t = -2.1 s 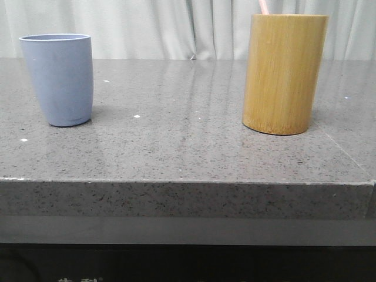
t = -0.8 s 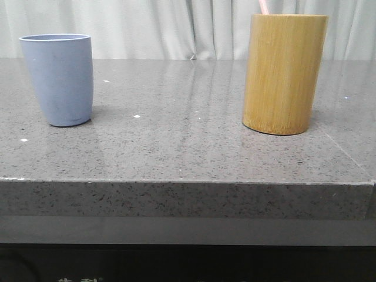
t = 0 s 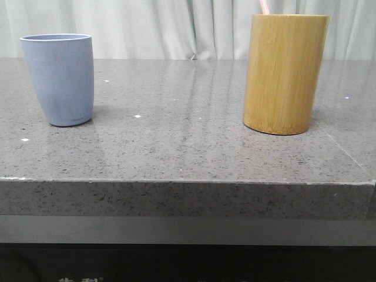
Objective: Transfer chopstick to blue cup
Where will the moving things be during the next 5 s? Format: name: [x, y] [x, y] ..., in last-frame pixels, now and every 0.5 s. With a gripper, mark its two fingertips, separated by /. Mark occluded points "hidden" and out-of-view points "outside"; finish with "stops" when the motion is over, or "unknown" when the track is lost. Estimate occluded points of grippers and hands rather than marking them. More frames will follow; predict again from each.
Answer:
blue cup: [60, 79] [60, 79] [60, 79] [60, 79] [60, 79] [60, 79] [59, 79] [81, 77] [139, 72] [175, 74] [177, 79]
black gripper: outside outside outside outside outside [51, 36]/[109, 49] [69, 56]/[98, 63] [102, 66]/[115, 70] [160, 62]/[172, 66] [192, 51]/[214, 56] [189, 38]/[227, 45]

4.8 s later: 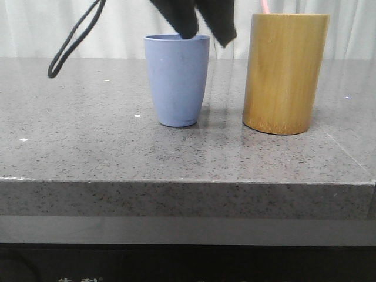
pink chopstick: [273, 41] [273, 41] [273, 41] [273, 41] [273, 41] [273, 41] [273, 41] hidden hidden [157, 31] [160, 35]

